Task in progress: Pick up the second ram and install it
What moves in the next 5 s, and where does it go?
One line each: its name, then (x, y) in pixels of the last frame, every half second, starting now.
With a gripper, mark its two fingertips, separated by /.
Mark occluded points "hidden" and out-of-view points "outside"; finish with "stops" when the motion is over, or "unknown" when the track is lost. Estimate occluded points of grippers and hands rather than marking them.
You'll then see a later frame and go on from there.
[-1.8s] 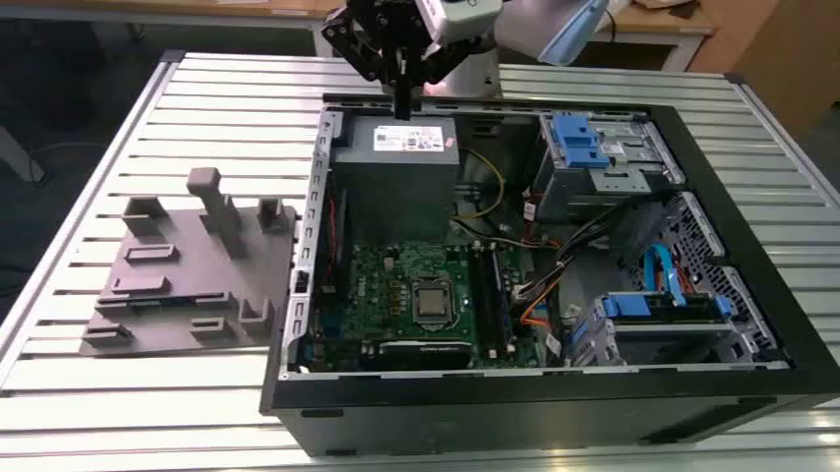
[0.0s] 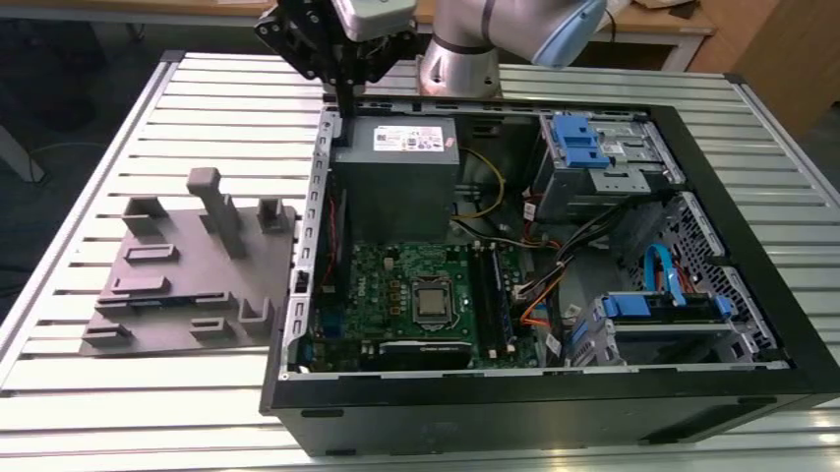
gripper: (355, 113)/(354, 113) (335, 113)/(334, 113) (319, 113)/(319, 113) (306, 113)/(305, 113) (290, 113)/(290, 113) (278, 114)/(277, 114) (266, 115)/(266, 115) (254, 116)/(254, 116) (240, 119)/(240, 119) (226, 129)/(226, 129) (208, 136)/(208, 136)

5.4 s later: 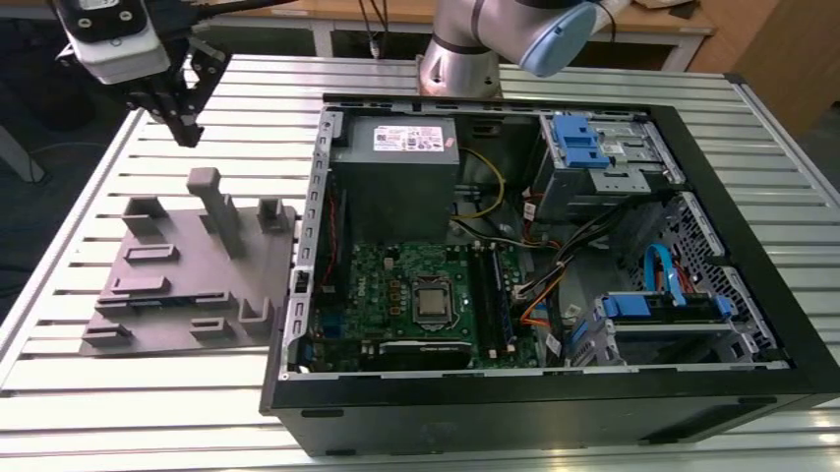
gripper: (196, 140)/(195, 139) (180, 143)/(179, 143) (166, 146)/(166, 146) (158, 149)/(157, 149) (150, 153)/(149, 153) (143, 159)/(142, 159) (138, 165)/(138, 165) (137, 173)/(136, 173) (137, 184)/(137, 184) (136, 201)/(135, 201) (135, 216)/(135, 216)

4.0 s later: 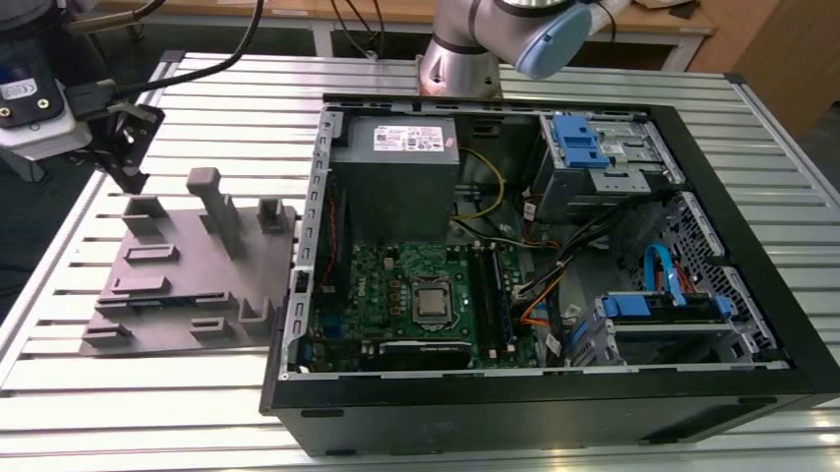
gripper: (137, 184)/(137, 184) (136, 201)/(135, 201) (135, 216)/(135, 216) (137, 228)/(136, 228) (138, 238)/(138, 238) (140, 248)/(140, 248) (143, 256)/(143, 256) (146, 263)/(146, 263) (150, 268)/(150, 268) (154, 274)/(154, 274) (157, 282)/(156, 282)

